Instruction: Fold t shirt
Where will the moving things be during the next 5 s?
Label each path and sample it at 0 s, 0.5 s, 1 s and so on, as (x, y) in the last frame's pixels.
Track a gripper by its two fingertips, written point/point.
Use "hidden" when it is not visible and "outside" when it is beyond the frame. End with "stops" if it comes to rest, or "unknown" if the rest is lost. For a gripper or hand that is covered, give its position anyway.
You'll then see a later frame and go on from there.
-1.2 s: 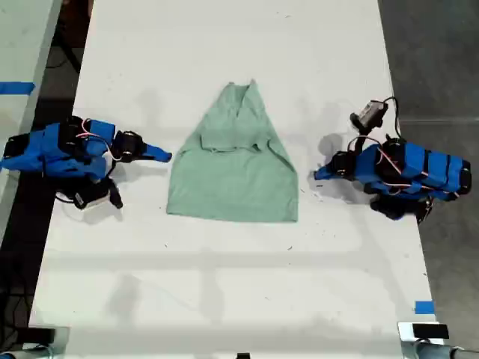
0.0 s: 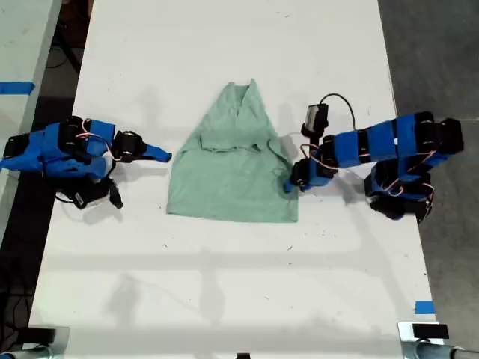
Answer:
robot's right gripper: (297, 186)/(308, 187) (289, 177)/(291, 178) (240, 184)/(247, 184) (288, 173)/(290, 174) (304, 183)/(305, 183) (311, 180)/(312, 181) stops

